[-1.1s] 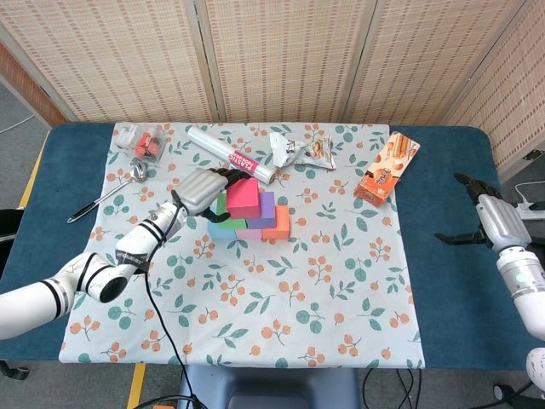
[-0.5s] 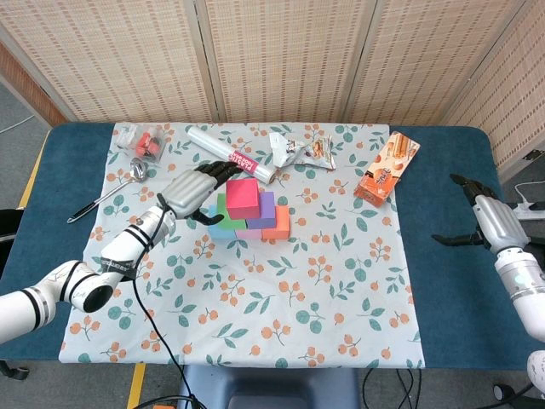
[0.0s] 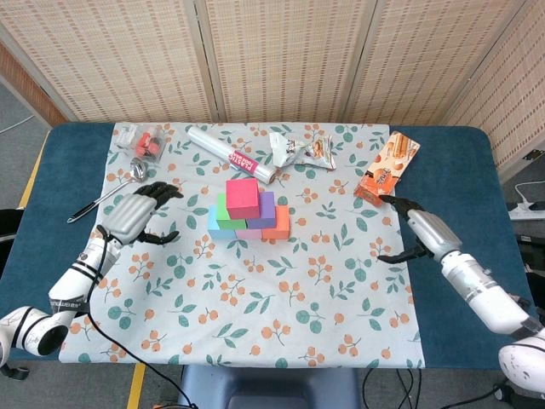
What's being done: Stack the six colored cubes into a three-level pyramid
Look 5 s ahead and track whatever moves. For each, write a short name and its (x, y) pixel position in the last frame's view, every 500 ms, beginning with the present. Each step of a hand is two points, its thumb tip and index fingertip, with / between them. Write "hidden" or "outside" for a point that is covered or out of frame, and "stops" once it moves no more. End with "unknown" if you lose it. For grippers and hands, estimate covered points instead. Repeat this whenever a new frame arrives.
left robot hand: (179, 233)/(183, 196) (190, 239)/(190, 216) (194, 235)/(197, 221) (195, 236)/(198, 222) (200, 236)/(204, 221) (205, 236)/(209, 220) (209, 237)/(212, 221) (212, 238)/(214, 222) (213, 239)/(215, 222) (214, 239)/(215, 222) (198, 238)/(200, 222)
right robot hand: (377, 257)/(379, 197) (324, 244)/(319, 202) (294, 226)/(295, 204) (278, 223)/(280, 204) (273, 225)/(276, 204) (271, 225)/(273, 204) (271, 226)/(273, 205) (270, 226)/(273, 205) (269, 228)/(272, 206) (269, 228)/(272, 206) (285, 227)/(289, 203)

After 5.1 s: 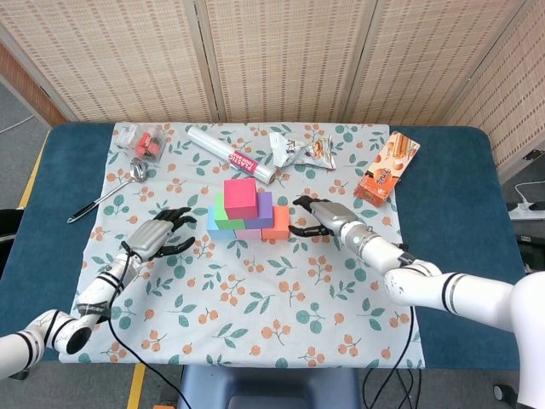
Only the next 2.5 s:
left robot hand: (194, 238)/(197, 222) (191, 247)/(191, 231) (198, 247)/(199, 231) (206, 247)/(206, 231) (208, 247)/(206, 232) (187, 240)/(188, 222)
right robot hand: (289, 227)/(293, 203) (299, 236)/(303, 213) (287, 239)/(292, 217) (281, 239)/(287, 216) (279, 239)/(285, 216) (297, 231)/(302, 206)

